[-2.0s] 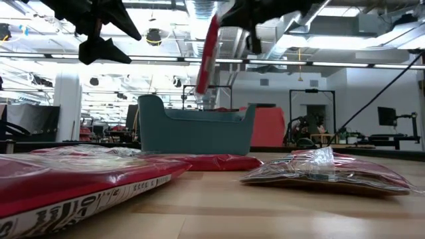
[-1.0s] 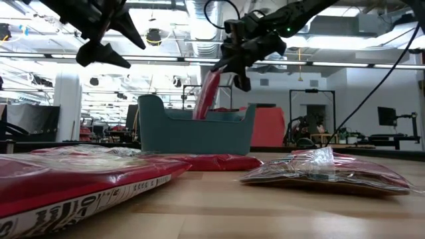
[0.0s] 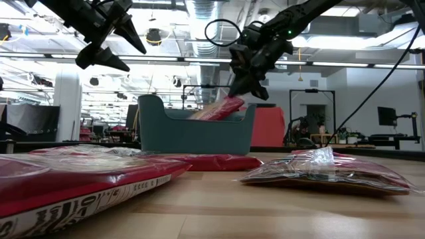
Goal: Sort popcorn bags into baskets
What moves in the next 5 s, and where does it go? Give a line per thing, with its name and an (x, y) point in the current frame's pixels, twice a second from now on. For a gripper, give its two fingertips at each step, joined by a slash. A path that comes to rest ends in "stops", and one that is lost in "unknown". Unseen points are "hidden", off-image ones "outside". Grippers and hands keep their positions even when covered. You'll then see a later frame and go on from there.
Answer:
red popcorn bag: (327, 173) (327, 173) (327, 173) (329, 173) (326, 172) (312, 169) (295, 148) (276, 103) (257, 82) (237, 99) (218, 115)
robot's left gripper: (131, 69)/(145, 52) (130, 69)/(145, 54) (132, 69)/(145, 52) (133, 68)/(145, 51) (129, 73)/(140, 57) (127, 74)/(139, 59) (127, 74)/(139, 59) stops
robot's right gripper: (228, 94)/(230, 97) (226, 93)/(232, 101) (282, 85)/(286, 95) (313, 107)/(316, 128) (360, 160)/(314, 166) (346, 172)/(310, 169) (339, 169)/(338, 169) (317, 105)/(317, 105) (252, 58)/(252, 58) (225, 93)/(225, 93) (224, 105)/(226, 107)

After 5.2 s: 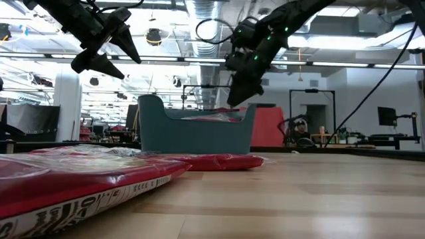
red popcorn bag: (204, 162) (204, 162) (204, 162) (203, 162) (200, 162) (198, 161) (197, 159) (205, 112) (217, 72) (197, 83) (193, 96)
robot's left gripper: (125, 76)/(140, 62) (127, 76)/(140, 60) (128, 74)/(138, 54) (125, 72)/(137, 50) (123, 71)/(136, 47) (128, 95)/(144, 69) (123, 96)/(139, 70) (134, 83)/(148, 54) (135, 82)/(149, 52) (136, 82)/(149, 54) (137, 84)/(150, 57)
robot's right gripper: (226, 102)/(230, 105) (257, 58)/(257, 71) (322, 85)/(338, 102) (262, 124)/(287, 143) (226, 147)/(252, 171) (233, 159)/(246, 171) (236, 154)/(236, 154) (225, 73)/(225, 73) (223, 35)/(223, 35) (193, 29)/(193, 29) (206, 66)/(206, 66)

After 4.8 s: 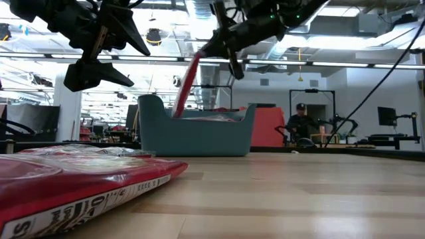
red popcorn bag: (185, 90) (203, 104) (213, 114) (212, 119) stops
red popcorn bag: (86, 155) (86, 155) (86, 155) (87, 155) (90, 155) (92, 154) (88, 149) (112, 111) (165, 49) (179, 29) (189, 37)
robot's left gripper: (136, 83)/(149, 55) (137, 84)/(151, 57) (136, 85)/(149, 58) (63, 128)/(82, 115) (66, 138)/(89, 130) (70, 163)/(90, 157) (84, 159)/(84, 159) (109, 114)/(109, 114) (153, 49)/(153, 49) (171, 29)/(171, 29) (181, 30)/(182, 29)
robot's right gripper: (193, 54)/(193, 54) (227, 91)/(228, 93) (232, 96)/(237, 101) (230, 76)/(239, 86) (229, 64)/(235, 73) (226, 61)/(232, 70) (226, 56)/(230, 64) (229, 33)/(229, 51) (216, 28)/(219, 56) (206, 25)/(209, 53) (206, 31)/(207, 38)

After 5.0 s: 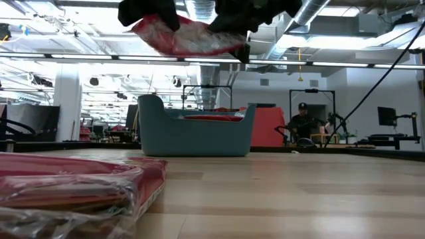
red popcorn bag: (189, 37) (199, 56) (210, 76) (208, 103) (214, 106) (209, 113) stops
red popcorn bag: (73, 195) (73, 195) (73, 195) (73, 195) (73, 195) (73, 195) (73, 195) (73, 195) (70, 193) (84, 169) (105, 152)
robot's left gripper: (181, 30)/(182, 29) (160, 32)/(164, 27) (137, 14)/(143, 8) (138, 21)/(144, 16) (137, 21)/(143, 16) (124, 31)/(129, 24) (113, 95)/(118, 81) (120, 150)/(119, 135) (108, 180)/(97, 178) (90, 189)/(90, 189) (119, 134)/(119, 134)
robot's right gripper: (206, 31)/(207, 38) (208, 47)/(208, 48) (222, 71)/(223, 72) (218, 90)/(219, 93) (224, 97)/(228, 102) (236, 89)/(244, 99) (246, 55)/(251, 65) (246, 48)/(251, 59) (246, 47)/(250, 58) (254, 47)/(258, 57) (269, 22)/(273, 35)

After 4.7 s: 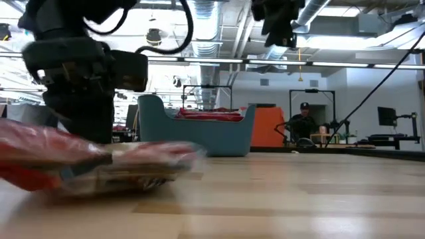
red popcorn bag: (90, 159) (116, 147) (142, 135) (158, 127) (159, 127) (158, 122) (161, 49) (193, 63) (201, 79) (201, 89) (202, 97)
robot's left gripper: (101, 170)/(101, 170) (128, 118)/(128, 118) (146, 87)/(146, 87) (148, 85)/(148, 85) (149, 85)/(149, 85) (148, 71)/(149, 70) (132, 17)/(134, 12) (119, 3)/outside (112, 3)/outside stops
robot's right gripper: (263, 37)/(266, 49) (258, 16)/(262, 31) (217, 42)/(226, 73) (181, 89)/(190, 116) (165, 116)/(169, 132) (165, 112)/(165, 115) (161, 40)/(161, 43) (211, 49)/(212, 52) (205, 86)/(206, 90) (204, 85)/(205, 89) (204, 80)/(207, 96)

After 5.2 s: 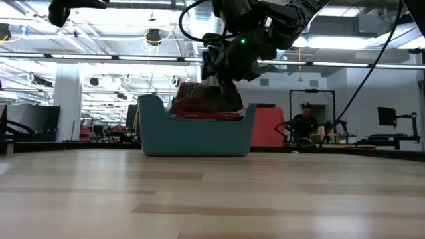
red popcorn bag: (203, 99) (203, 104) (209, 108) stops
robot's left gripper: (109, 5)/(110, 0) (106, 17)/(107, 13) (113, 24)/(114, 21) (113, 22)/(114, 18) outside (126, 22)/(127, 18) (117, 59)/(117, 54) (114, 80)/(113, 76) stops
robot's right gripper: (204, 79)/(207, 97) (205, 77)/(208, 96) (203, 76)/(206, 94) outside outside outside outside/(356, 2) (382, 4)/(350, 29) (380, 17)/(349, 41) (380, 26)/(350, 49) (380, 28)/(350, 50)

